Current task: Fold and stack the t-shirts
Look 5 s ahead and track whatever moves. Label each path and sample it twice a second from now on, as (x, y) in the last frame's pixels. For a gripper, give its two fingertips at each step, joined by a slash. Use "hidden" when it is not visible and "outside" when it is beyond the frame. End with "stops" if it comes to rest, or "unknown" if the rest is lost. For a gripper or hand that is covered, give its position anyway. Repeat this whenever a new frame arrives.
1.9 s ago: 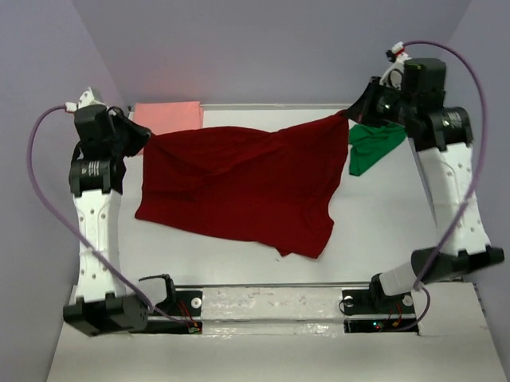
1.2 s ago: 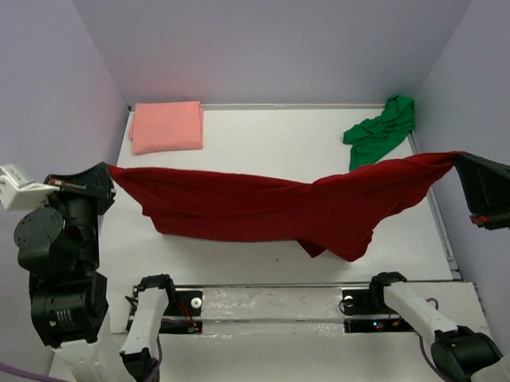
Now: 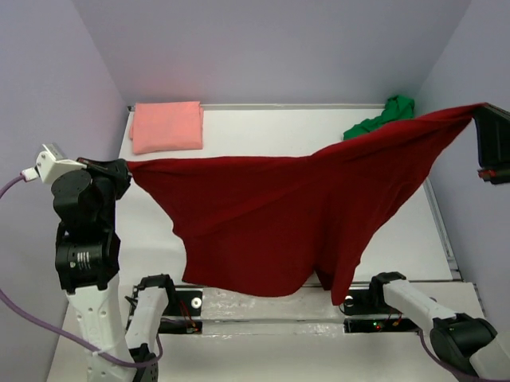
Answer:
dark red t-shirt: (293, 208) (266, 190) (243, 196) (240, 190) (238, 187) (237, 187) (236, 183) (241, 182) (254, 199) (278, 256) (256, 246)
robot's left gripper: (122, 157)/(122, 157) (136, 142)/(136, 142) (146, 145)/(146, 145) (155, 126)/(155, 126) (156, 123)/(156, 123) (160, 129)/(160, 129) (161, 129)/(161, 129) (136, 72)/(136, 72) (93, 152)/(93, 152) (101, 207)/(101, 207) (124, 154)/(124, 154)
robot's right gripper: (488, 93)/(488, 93) (390, 74)/(390, 74) (345, 96)/(345, 96) (324, 97)/(324, 97) (316, 86)/(316, 86) (307, 106)/(307, 106) (305, 104)/(305, 104) (336, 44)/(336, 44) (407, 171)/(407, 171) (442, 222)/(442, 222) (377, 144)/(377, 144)

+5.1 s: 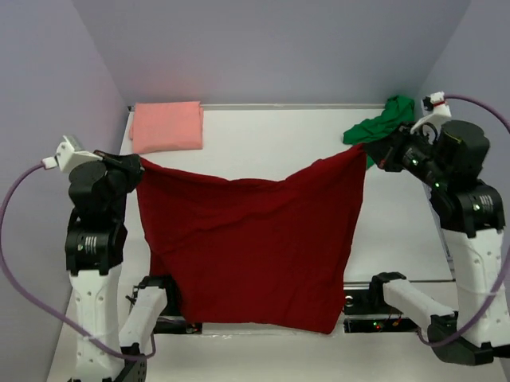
dark red t-shirt: (251, 244) (250, 149) (273, 176) (329, 241) (331, 245) (324, 223) (293, 188) (287, 169) (287, 189) (278, 209) (267, 228)
robot's left gripper: (136, 153)/(136, 153) (139, 83)/(139, 83) (69, 124)/(69, 124) (139, 161)/(139, 161) (128, 163)/(128, 163) (132, 147)/(132, 147) (142, 113)/(142, 113) (133, 94)/(133, 94) (80, 136)/(80, 136) (69, 147)/(69, 147) (137, 153)/(137, 153)
robot's right gripper: (366, 141)/(366, 141) (358, 72)/(358, 72) (462, 127)/(462, 127) outside outside (503, 116)/(503, 116) (409, 56)/(409, 56) (396, 26)/(396, 26) outside outside (387, 109)/(387, 109)

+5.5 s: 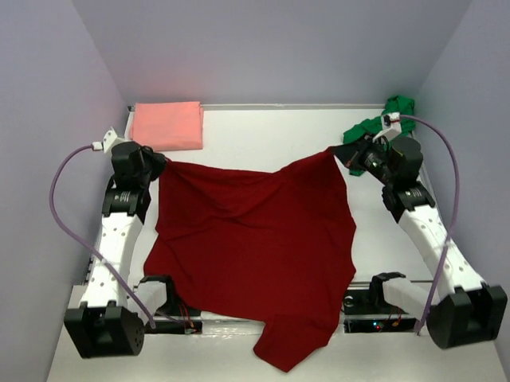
dark red t-shirt: (256, 247) (259, 243) (257, 226) (256, 225) (256, 223) (255, 220) (255, 221) (255, 222) (254, 223) stops
robot's left gripper: (161, 155)/(161, 155) (186, 134)/(186, 134) (190, 131)/(190, 131) (179, 134)/(179, 134) (183, 131)/(183, 131) (184, 128)/(184, 128) (184, 132)/(184, 132) (185, 138)/(185, 138) (182, 137)/(182, 137) (180, 133)/(180, 133) (178, 139)/(178, 139)
robot's right gripper: (333, 145)/(333, 145) (318, 120)/(318, 120) (314, 114)/(314, 114) (331, 113)/(331, 113) (338, 124)/(338, 124) (337, 121)/(337, 121) (331, 124)/(331, 124) (326, 135)/(326, 135) (330, 138)/(330, 138) (331, 146)/(331, 146) (335, 156)/(335, 156)

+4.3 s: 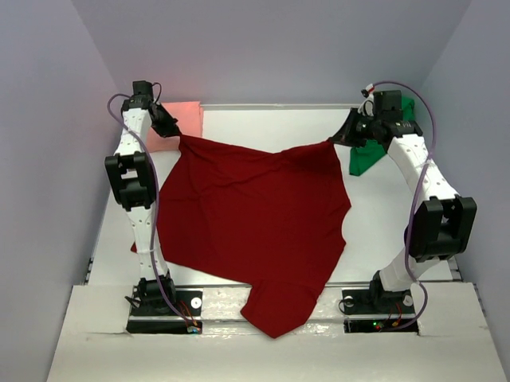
dark red t-shirt: (254, 222) (253, 224) (252, 229) stops
robot's left gripper: (180, 134)/(180, 134) (179, 136)/(179, 136) (174, 141)/(174, 141) (173, 150)/(173, 150) (171, 154)/(171, 154) (169, 155)/(169, 155) (167, 153)/(167, 153) (167, 153)/(167, 153) (167, 152)/(167, 152) (165, 142)/(165, 142) (164, 142)/(164, 142)
robot's right gripper: (331, 140)/(331, 140) (334, 150)/(334, 150) (335, 168)/(335, 168) (333, 184)/(333, 184) (326, 202)/(326, 202) (326, 208)/(326, 208) (328, 194)/(328, 194) (330, 179)/(330, 179) (330, 168)/(330, 168) (331, 166)/(331, 166) (333, 170)/(333, 170)

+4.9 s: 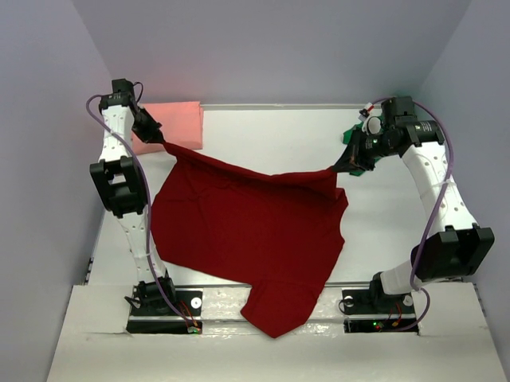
robot's left gripper: (164, 142)/(164, 142) (165, 147)/(165, 147) (167, 162)/(167, 162) (167, 174)/(167, 174) (145, 167)/(163, 154) (144, 149)/(160, 133) (153, 156)/(168, 142) (156, 151)/(171, 139) (156, 151)/(171, 139) (165, 164)/(179, 153) (175, 165)/(186, 157)
robot's right gripper: (332, 169)/(332, 169) (332, 182)/(332, 182) (330, 205)/(330, 205) (329, 227)/(329, 227) (320, 210)/(341, 221) (330, 199)/(348, 210) (337, 195)/(354, 207) (338, 196)/(352, 207) (343, 196)/(345, 197) stops

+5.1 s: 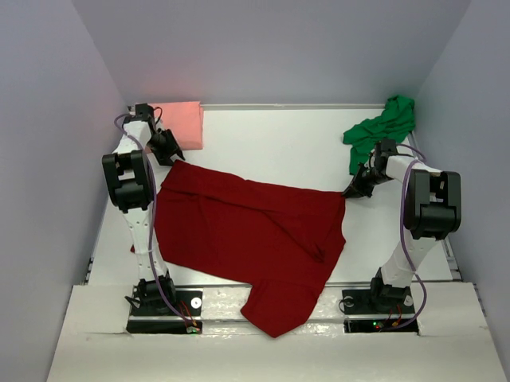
dark red t-shirt: (248, 237) (251, 234) (255, 231) (259, 224) (255, 212) (252, 208) (253, 207) (253, 207) (250, 205) stops
robot's left gripper: (176, 166)/(185, 160) (179, 166)/(179, 166) (176, 167)/(176, 167) (168, 178)/(168, 178) (158, 163)/(158, 163) (165, 157)/(165, 157) (164, 165)/(164, 165) (160, 168)/(160, 168) (158, 154)/(158, 154) (149, 161)/(159, 150) (152, 130)/(164, 121)
robot's right gripper: (343, 197)/(343, 197) (344, 196)/(344, 196) (344, 182)/(344, 182) (342, 163)/(342, 163) (340, 156)/(340, 156) (338, 156)/(338, 156) (336, 152)/(336, 152) (336, 151)/(336, 151) (334, 150)/(334, 150) (328, 144)/(339, 152) (333, 141)/(345, 148)

